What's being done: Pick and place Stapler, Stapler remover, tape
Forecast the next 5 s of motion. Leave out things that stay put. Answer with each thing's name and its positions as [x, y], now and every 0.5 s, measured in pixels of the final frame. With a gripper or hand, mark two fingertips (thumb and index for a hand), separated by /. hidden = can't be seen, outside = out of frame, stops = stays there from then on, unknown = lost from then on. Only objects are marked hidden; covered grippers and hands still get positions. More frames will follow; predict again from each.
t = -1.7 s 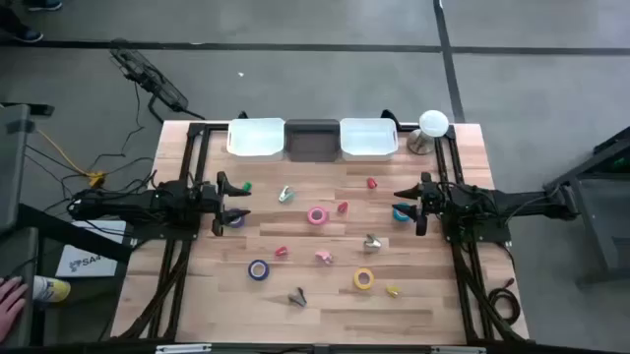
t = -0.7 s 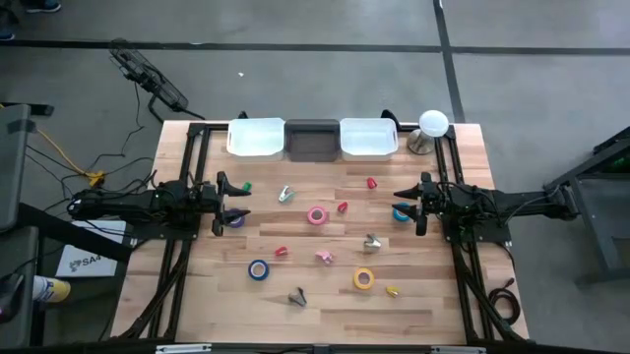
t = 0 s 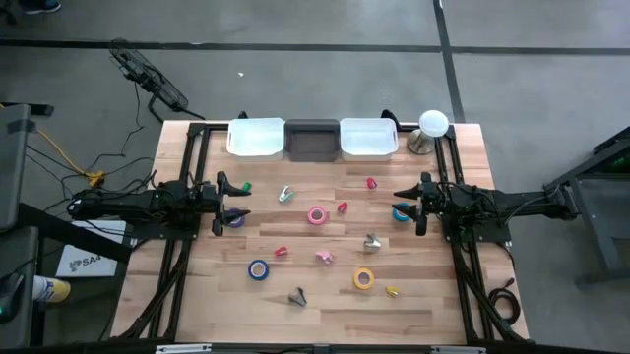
robot's right gripper: [391, 206]/[393, 195] [391, 206]/[393, 195] [391, 206]/[393, 195] [391, 206]/[393, 195] [391, 206]/[393, 195] [392, 205]/[394, 194] [396, 189]/[401, 181] [410, 189]/[419, 185] [412, 202]/[421, 198] [398, 215]/[409, 208] [392, 221]/[403, 213]

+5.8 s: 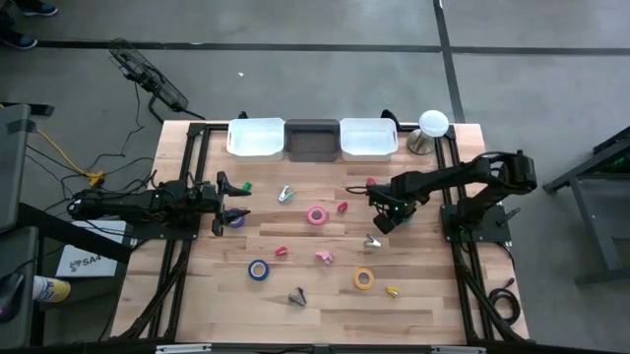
light blue tape roll: [402, 211] hidden hidden hidden hidden hidden hidden hidden [355, 147] stops
hand on the left: outside outside [366, 352]/[375, 345] [361, 345]/[369, 325] [358, 338]/[366, 311] [359, 335]/[368, 310] outside outside outside outside outside
robot's right gripper: [398, 218]/[401, 216] [383, 210]/[385, 209] [361, 164]/[363, 163] [359, 146]/[359, 144] [358, 150]/[358, 148] [355, 149]/[358, 145] [354, 145]/[360, 139] [350, 146]/[355, 138] [363, 165]/[369, 157] [369, 184]/[377, 177] [367, 186]/[379, 177]

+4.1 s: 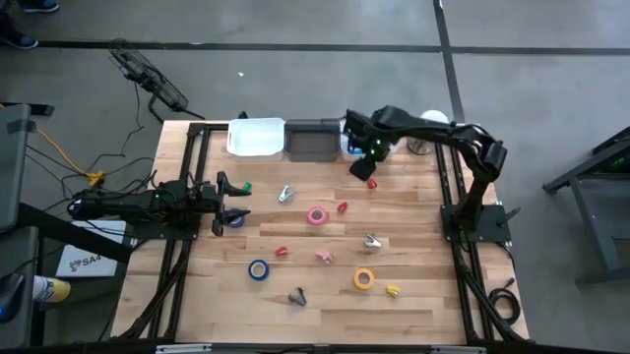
small pink-red stapler: [371, 183] hidden hidden hidden hidden hidden hidden hidden hidden hidden [326, 151]
robot's right gripper: [366, 172]/[373, 165] [369, 184]/[377, 177] [366, 187]/[378, 179] [365, 186]/[376, 180] [367, 187]/[374, 183] [368, 190]/[370, 188] [338, 168]/[340, 166] [324, 150]/[325, 148] [324, 147]/[326, 145] [324, 151]/[329, 146] [322, 147]/[328, 140]

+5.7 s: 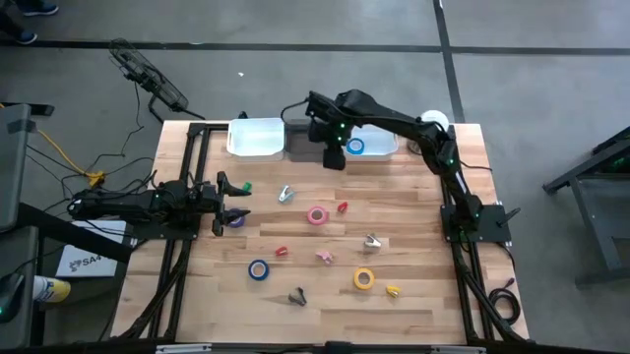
small pink-red stapler: [343, 207] [343, 207] [343, 207] hidden hidden hidden hidden hidden hidden [326, 162] hidden
robot's right gripper: [329, 159]/[330, 150] [327, 181]/[325, 171] [341, 204]/[337, 194] [346, 209]/[339, 200] [347, 211]/[340, 204] [345, 211]/[338, 204] [345, 213]/[339, 206] [345, 213]/[343, 210] [337, 193]/[336, 191] [321, 152]/[322, 149] [314, 140]/[316, 138]

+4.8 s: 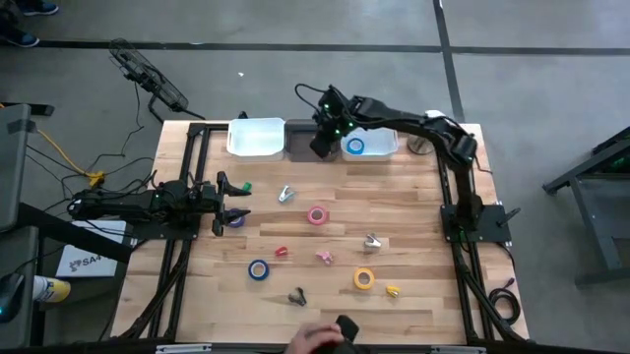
hand on the left: [330, 352]/[343, 338] [316, 335]/[325, 312] [314, 335]/[322, 311] [315, 340]/[323, 319] [315, 352]/[326, 338] outside outside outside outside outside outside
robot's right gripper: [316, 142]/[317, 141] [312, 143]/[314, 141] [312, 147]/[316, 145] [308, 147]/[316, 143] [323, 150]/[330, 143] [323, 169]/[330, 161] [326, 205]/[326, 194] [330, 225]/[323, 215] [324, 224]/[317, 214] [321, 220]/[313, 210] [325, 225]/[319, 216]

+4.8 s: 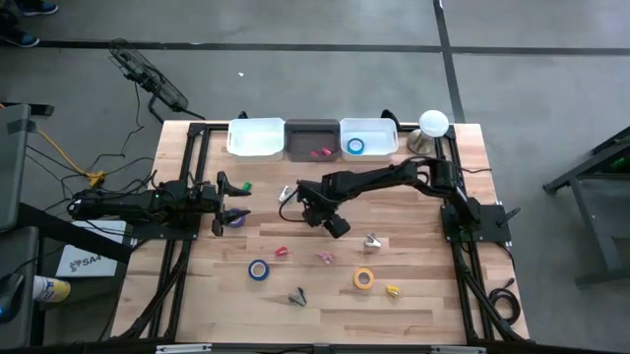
robot's right gripper: [323, 225]/[316, 215] [332, 222]/[329, 216] [344, 197]/[344, 196] [359, 152]/[360, 150] [372, 131]/[373, 130] [370, 145]/[371, 144] [371, 149]/[371, 148] [374, 157]/[374, 156] [371, 157]/[371, 153] [375, 161]/[375, 151] [372, 150]/[373, 139]

